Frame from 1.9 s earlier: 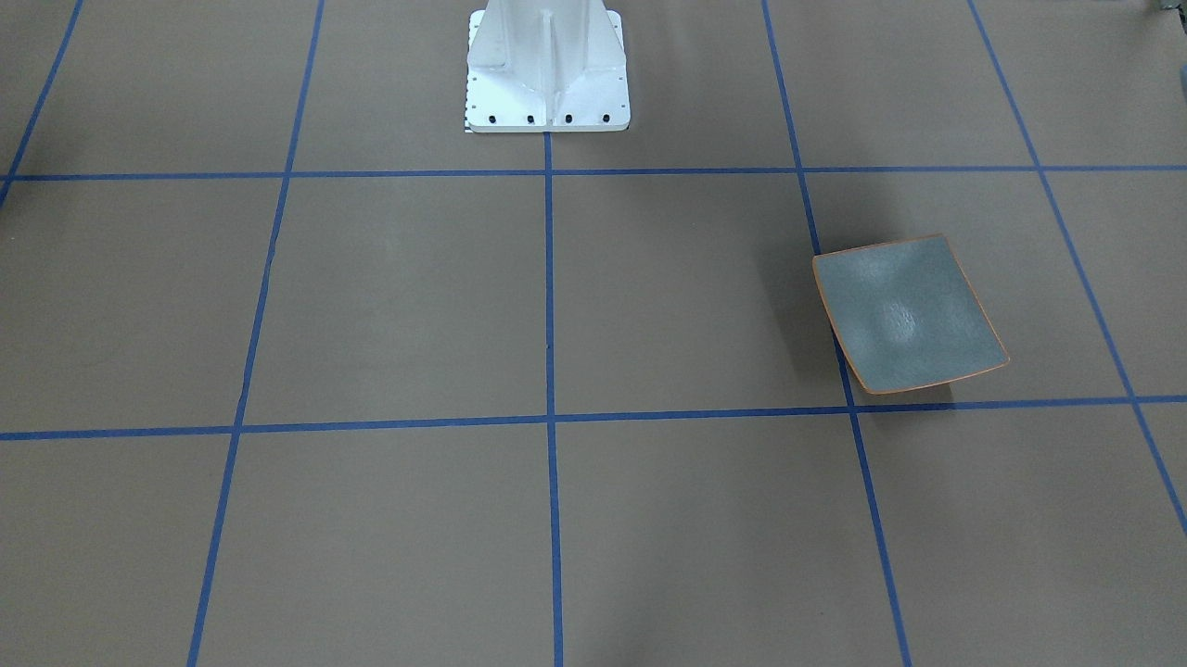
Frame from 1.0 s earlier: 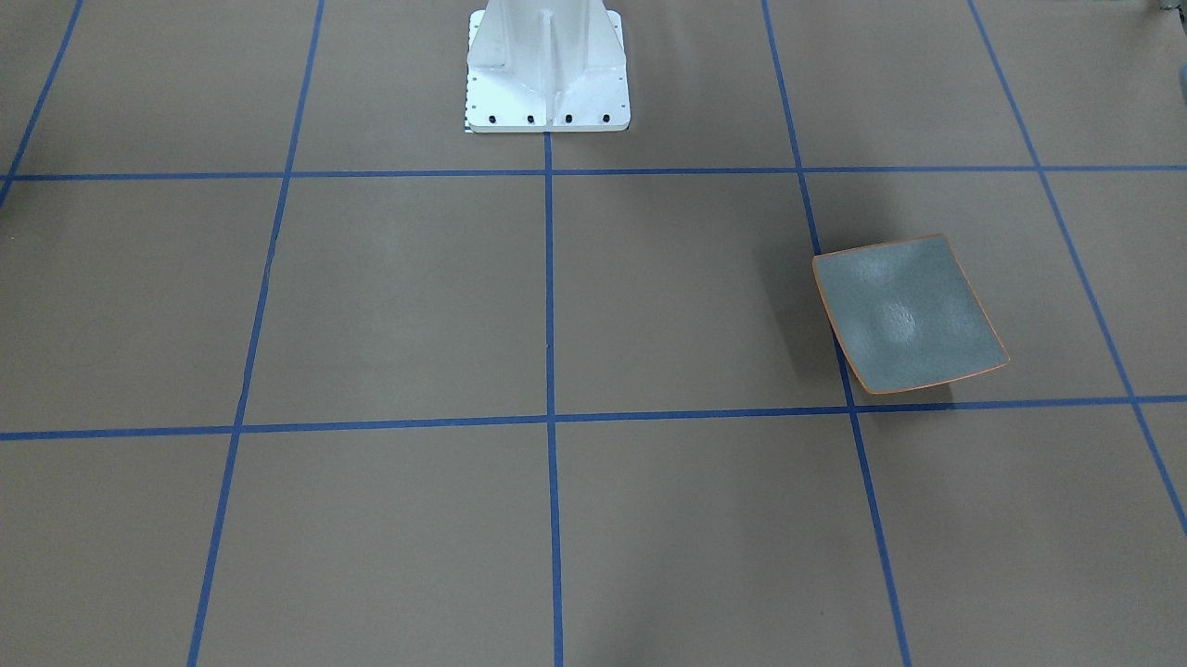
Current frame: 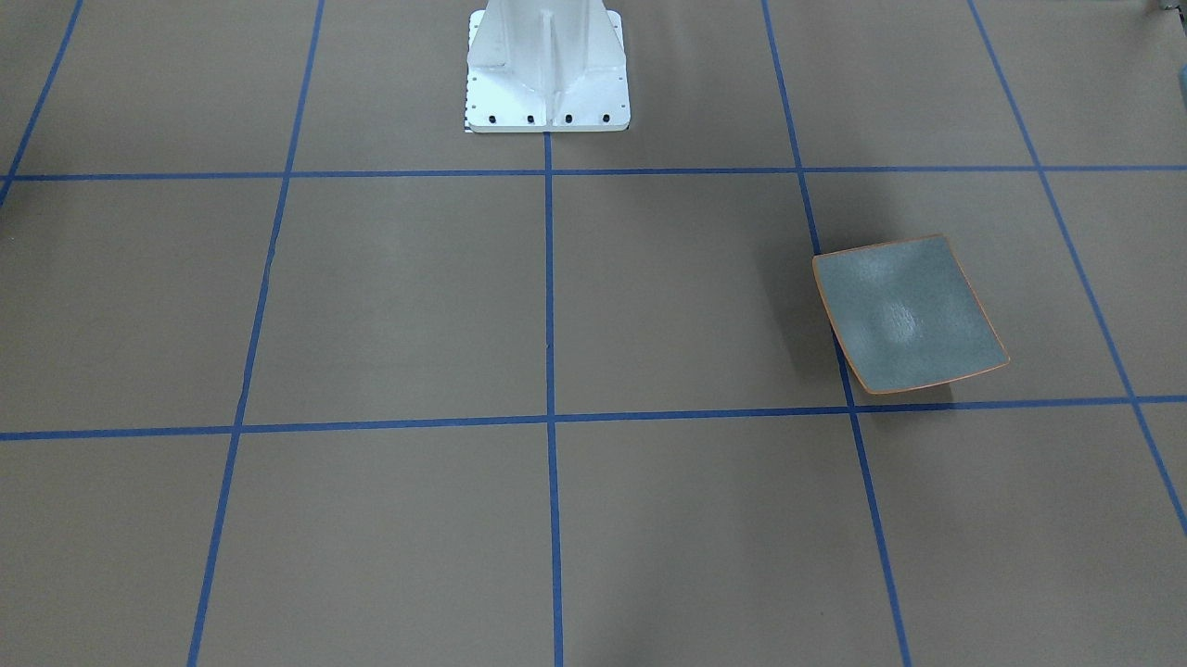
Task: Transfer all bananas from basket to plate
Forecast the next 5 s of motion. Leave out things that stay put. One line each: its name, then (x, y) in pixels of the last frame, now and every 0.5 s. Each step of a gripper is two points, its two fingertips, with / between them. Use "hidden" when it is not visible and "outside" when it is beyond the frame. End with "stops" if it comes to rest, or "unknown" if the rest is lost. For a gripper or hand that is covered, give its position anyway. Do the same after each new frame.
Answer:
robot's left gripper: outside outside outside outside outside outside outside outside outside outside outside/(1171, 315)

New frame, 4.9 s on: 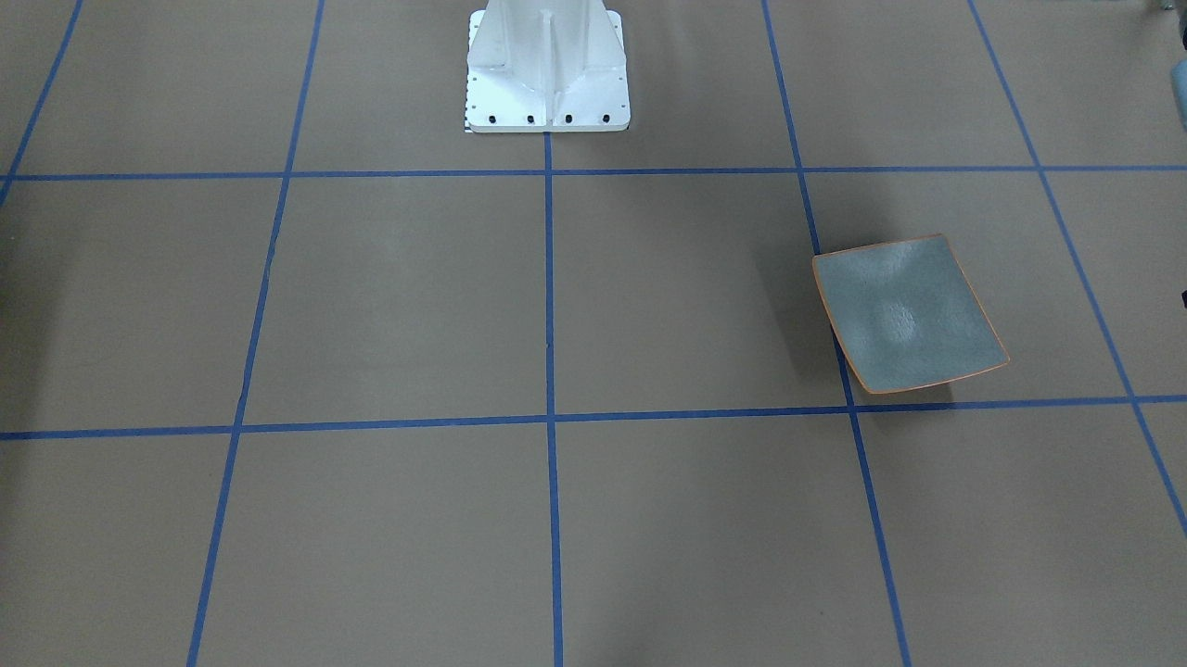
yellow banana: hidden hidden (319, 241) (371, 224) (444, 199) (488, 182) (491, 175) (493, 169) (493, 167) (496, 169) (531, 179)
robot's left gripper: outside (1160, 354)/(1074, 340) (917, 344)/(843, 332) (764, 283)/(697, 280) (645, 218)/(584, 212) (570, 172)/(506, 163) (546, 167)/(483, 156) (540, 167)/(477, 157) (524, 158)/(466, 147) (508, 159)/(474, 152) (506, 157)/(479, 151)
robot's right gripper: outside outside (214, 324)/(187, 315) (409, 257)/(381, 251) (466, 240)/(439, 237) (472, 236)/(446, 234) (480, 224)/(454, 223) (480, 212)/(454, 212) (479, 211)/(453, 211) (480, 207)/(452, 208) (491, 195)/(429, 198)

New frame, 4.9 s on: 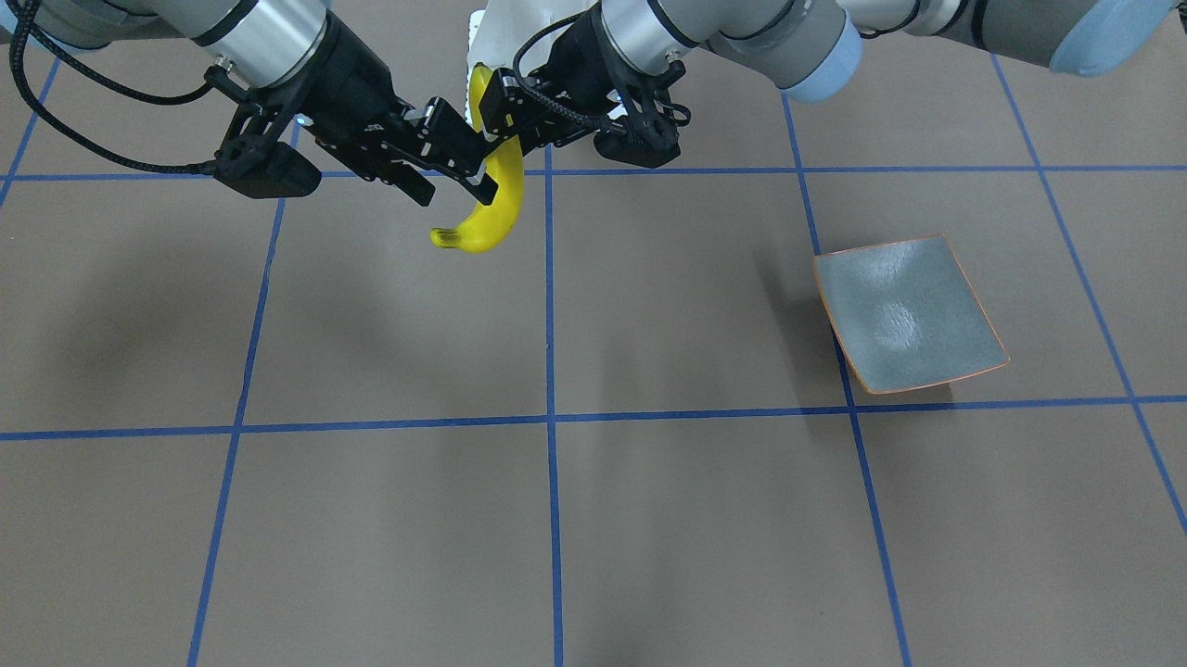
yellow banana: (497, 170) (623, 202) (750, 234) (822, 260) (872, 285) (922, 309) (925, 317) (919, 321) stops
robot's left gripper: (506, 158)/(479, 152) (535, 168)/(510, 165) (714, 214)/(696, 218) (850, 263)/(839, 274) (884, 295)/(875, 309) (912, 293)/(902, 307) (926, 280)/(907, 304) (941, 270)/(909, 294) (1002, 294)/(951, 319) (1004, 299)/(947, 325) (996, 302)/(938, 328)
robot's right gripper: (491, 198)/(435, 200) (464, 205)/(399, 205) (382, 244)/(321, 238) (333, 268)/(274, 262) (328, 271)/(269, 264) (327, 271)/(268, 264) (320, 274)/(261, 266) (253, 294)/(195, 285) (84, 338)/(14, 334) outside outside

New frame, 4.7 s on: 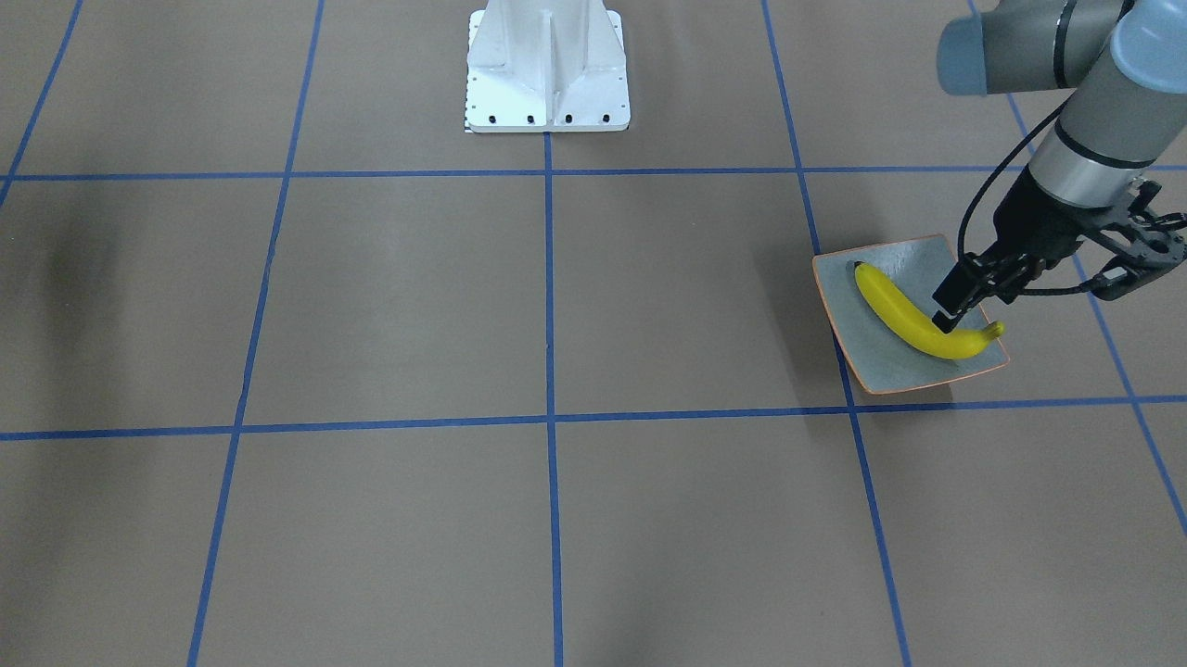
robot's left gripper: (999, 301)/(942, 327) (992, 303)/(934, 328) (977, 304)/(919, 328) (971, 311)/(913, 335) (965, 323)/(909, 347) (958, 325)/(903, 349) stops

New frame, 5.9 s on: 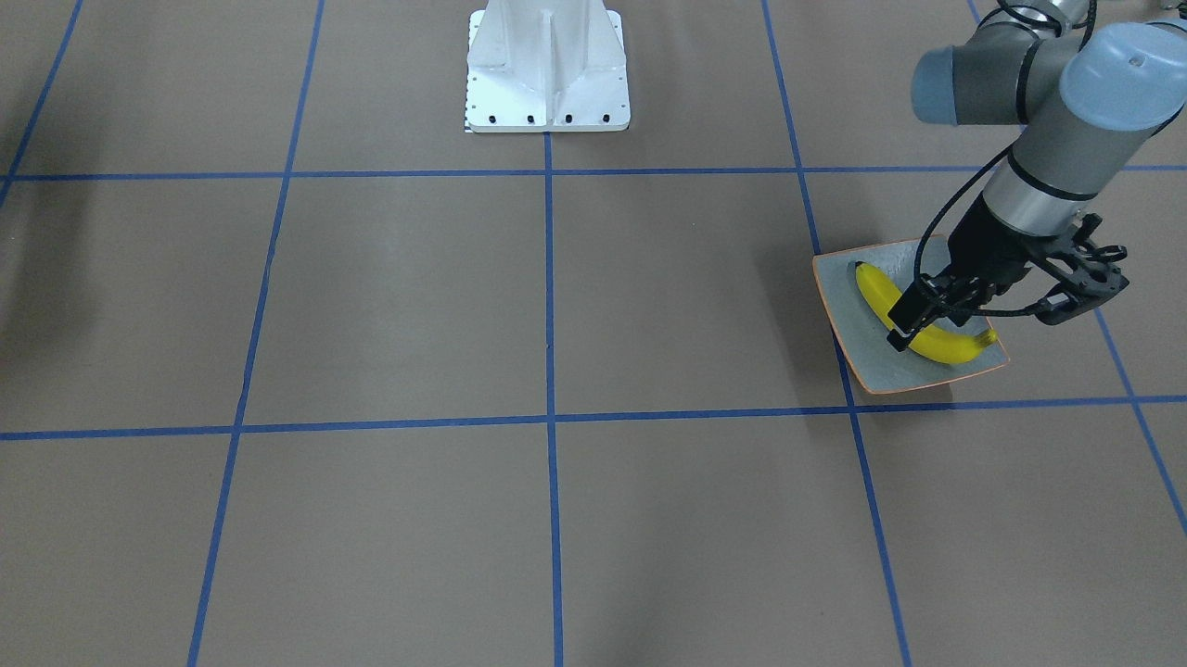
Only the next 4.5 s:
yellow banana: hidden hidden hidden hidden hidden hidden hidden (369, 285) (424, 258) (479, 230)
robot's left gripper: (951, 324)/(896, 346) (943, 322)/(889, 344) (938, 322)/(883, 344) (932, 321)/(878, 344) (921, 323)/(866, 344) (899, 330)/(842, 350) (812, 326)/(753, 342) (711, 293)/(648, 287) (613, 248)/(548, 222) (567, 233)/(502, 200)
robot's right gripper: outside outside outside outside outside outside (243, 277)/(202, 292) (387, 214)/(351, 233) (461, 190)/(430, 213) (485, 167)/(455, 191)

